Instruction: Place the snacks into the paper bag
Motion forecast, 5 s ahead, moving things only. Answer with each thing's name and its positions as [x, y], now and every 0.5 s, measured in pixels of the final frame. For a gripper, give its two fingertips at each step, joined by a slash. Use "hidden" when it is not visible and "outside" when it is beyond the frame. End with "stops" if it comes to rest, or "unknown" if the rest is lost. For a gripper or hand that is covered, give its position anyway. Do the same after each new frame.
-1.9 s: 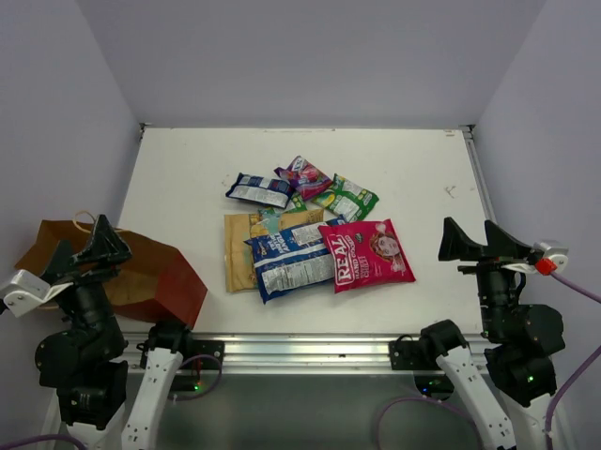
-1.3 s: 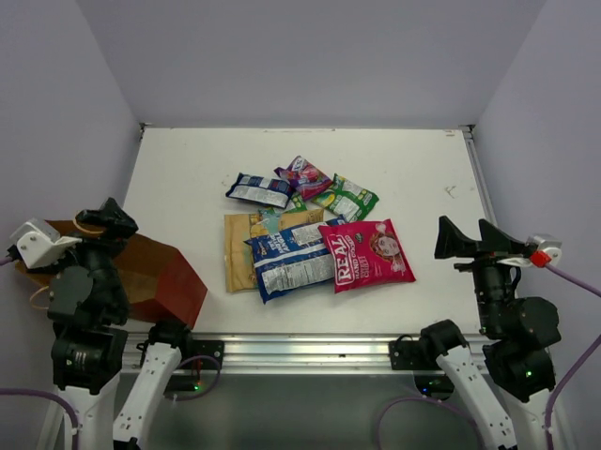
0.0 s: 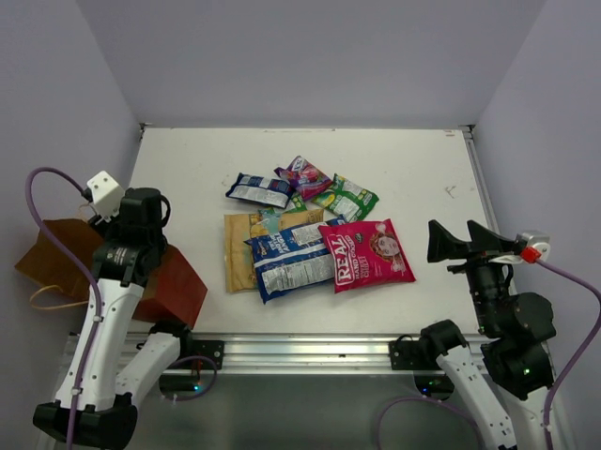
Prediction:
red-brown paper bag: [117, 273] [125, 247] [158, 212] [181, 198] [188, 195] stops
robot's left gripper: [118, 231]/[137, 216] [147, 200]/[147, 200] [193, 176]/[193, 176] [207, 173]/[207, 173] [204, 176]/[223, 182] [165, 144]/[207, 147] [143, 170]/[184, 164] [117, 179]/[154, 167] [135, 177]/[163, 169] [156, 174]/[165, 172] [161, 175]/[161, 175]
robot's right gripper: [431, 219]/[468, 218] [431, 220]/[467, 220] [430, 220]/[466, 220] [430, 220]/[465, 220] [429, 220]/[465, 220] [427, 220]/[463, 219] [425, 221]/[461, 219] [422, 222]/[457, 219] [418, 221]/[452, 218] [407, 219]/[442, 216] [380, 222]/[411, 211]

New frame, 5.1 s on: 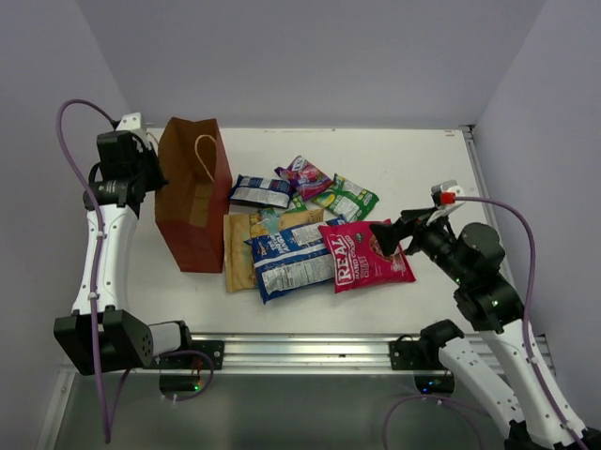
pink REAL crisps bag: [367, 255] [367, 255] [367, 255] [367, 255] [367, 255] [367, 254] [358, 242] [336, 214] [280, 177] [233, 152] [208, 141]
robot's left gripper: [161, 174]/[161, 174] [157, 162]/[157, 162] [169, 173]/[169, 173] [167, 175]/[167, 175] [166, 176]/[166, 176] [166, 176]/[166, 176] [166, 176]/[166, 176] [169, 174]/[169, 174] stops
robot's right gripper: [371, 223]/[400, 211] [350, 225]/[378, 213] [325, 251]/[356, 235] [327, 252]/[354, 238] [332, 255]/[351, 243] [343, 250]/[346, 248] [352, 227]/[352, 227] [336, 199]/[336, 199] [283, 159]/[283, 159] [235, 133]/[235, 133] [205, 123]/[205, 123]

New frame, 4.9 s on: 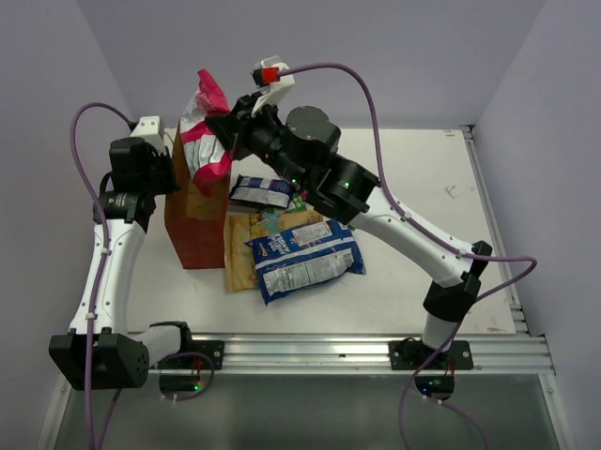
red-brown paper bag: [198, 192] [199, 192] [200, 192] [206, 192] [207, 191] [207, 191] [219, 193] stops
pink REAL crisps bag: [207, 134] [213, 162] [220, 181] [225, 182] [203, 194] [200, 194] [208, 198] stops
robot's left gripper: [173, 174]/[173, 174] [171, 174]/[171, 174] [172, 173]/[172, 173] [176, 172]/[176, 172] [180, 171]/[180, 171] [178, 169]/[178, 169] [189, 155]/[189, 155] [216, 174]/[216, 174] [211, 169]/[211, 169] stops
robot's right gripper: [207, 118]/[207, 118] [211, 157]/[211, 157] [223, 175]/[223, 175] [235, 171]/[239, 171] [240, 186]/[249, 186] [280, 212]/[305, 203] [294, 246]/[320, 233] [277, 259]/[303, 242] [254, 275]/[280, 253] [264, 277]/[285, 257] [291, 255]/[291, 255]

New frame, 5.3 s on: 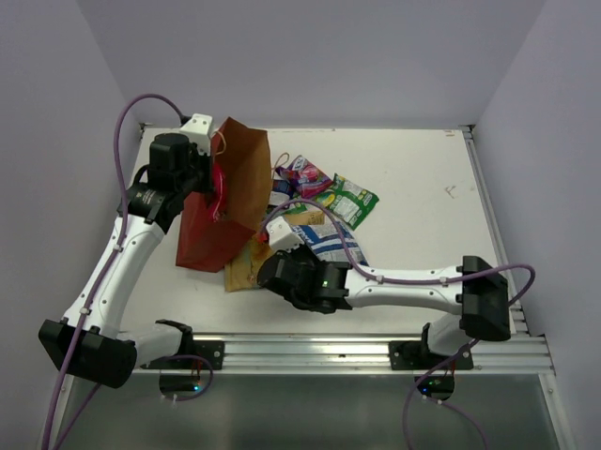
red-brown paper bag: [223, 196] [223, 197] [227, 200] [228, 201] [229, 204] [229, 208] [228, 212] [224, 218] [222, 220] stops
pink REAL crisps bag: [212, 200] [215, 201] [218, 203] [219, 203] [217, 205] [215, 208] [212, 211] [209, 216] stops
blue Doritos bag: [320, 255] [330, 227] [320, 177] [280, 150] [260, 152] [253, 168] [247, 189] [258, 208] [261, 214] [262, 219] [265, 224]
robot's left gripper: [211, 171]/[211, 171] [216, 172]/[216, 172] [220, 174]/[220, 174] [220, 174]/[220, 174] [215, 173]/[215, 173] [212, 179]/[212, 179] [208, 180]/[208, 180] [206, 183]/[206, 183] [211, 188]/[211, 188] stops
robot's right gripper: [304, 244]/[304, 244] [332, 203]/[332, 203] [335, 153]/[335, 153] [289, 125]/[289, 125] [263, 125]/[263, 125] [245, 147]/[245, 147] [261, 182]/[261, 182] [282, 203]/[282, 203] [273, 217]/[273, 217] [262, 233]/[276, 233] [289, 208]/[313, 208]

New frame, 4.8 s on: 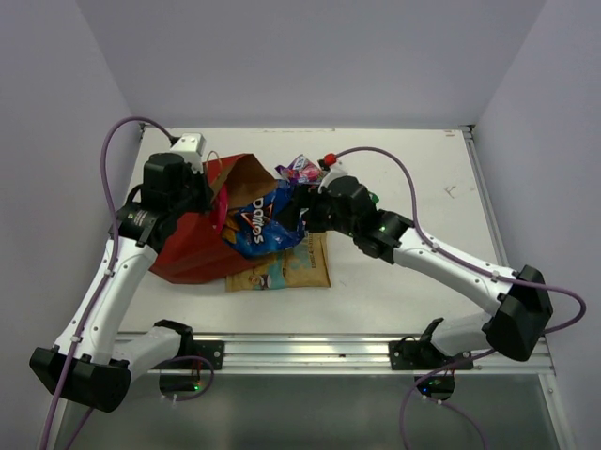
pink REAL crisps bag: [208, 221] [208, 220] [208, 220] [210, 221] [210, 221] [211, 221] [220, 213] [224, 224] [214, 227] stops
blue Doritos bag: [263, 222] [270, 229] [272, 230] [274, 232] [274, 233] [272, 237] [274, 244] [275, 248] [275, 249] [273, 249] [262, 253]
robot's right gripper: [276, 217]/[301, 216] [311, 221]/[329, 224] [286, 228]/[304, 229] [255, 216]/[273, 211] [217, 219]/[236, 216] [217, 216]/[217, 216] [235, 204]/[235, 204] [245, 228]/[256, 228] [293, 215]/[320, 213] [290, 241]/[316, 241] [264, 250]/[284, 248]

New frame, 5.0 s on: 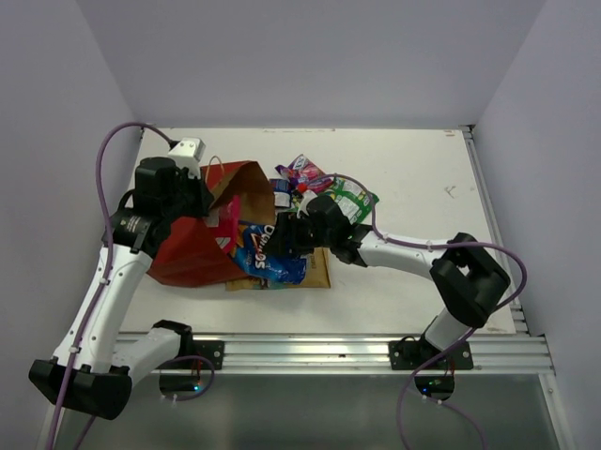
red-brown paper bag: [216, 226] [215, 224] [221, 220] [229, 219] [231, 215] [225, 220] [229, 220] [231, 221] [233, 221] [232, 220] [230, 213]
pink REAL crisps bag: [212, 229] [210, 228] [212, 226] [218, 222] [220, 219] [211, 227] [212, 227] [213, 226] [213, 226] [212, 225] [219, 221]
blue Doritos bag: [261, 253] [258, 248] [257, 237] [252, 227] [244, 205] [241, 202] [244, 203] [250, 204] [255, 204] [252, 202] [243, 187]
tan kettle chips bag: [278, 252] [278, 253] [280, 254] [284, 255] [290, 257] [291, 258] [291, 258] [291, 258] [291, 258] [292, 258] [308, 259]
small navy and white snack packet: [261, 192] [262, 192] [265, 191] [269, 189] [276, 189] hidden hidden hidden [276, 189] [276, 189] [282, 192]
robot's left gripper: [213, 196]/[213, 196] [206, 193]/[206, 193] [204, 189]/[204, 189] [213, 191]/[213, 191] [200, 188]/[200, 188] [197, 194]/[197, 194] [199, 194]/[199, 194] [199, 194]/[199, 194] [201, 193]/[201, 193] [201, 193]/[201, 193] [190, 185]/[190, 185]
robot's right gripper: [264, 250]/[282, 248] [276, 241]/[276, 241] [274, 215]/[274, 215] [263, 221]/[264, 221] [236, 195]/[244, 192] [232, 204]/[254, 195] [245, 194]/[259, 187] [295, 201]/[313, 196] [293, 210]/[310, 207] [285, 208]/[288, 207] [253, 169]/[253, 169]

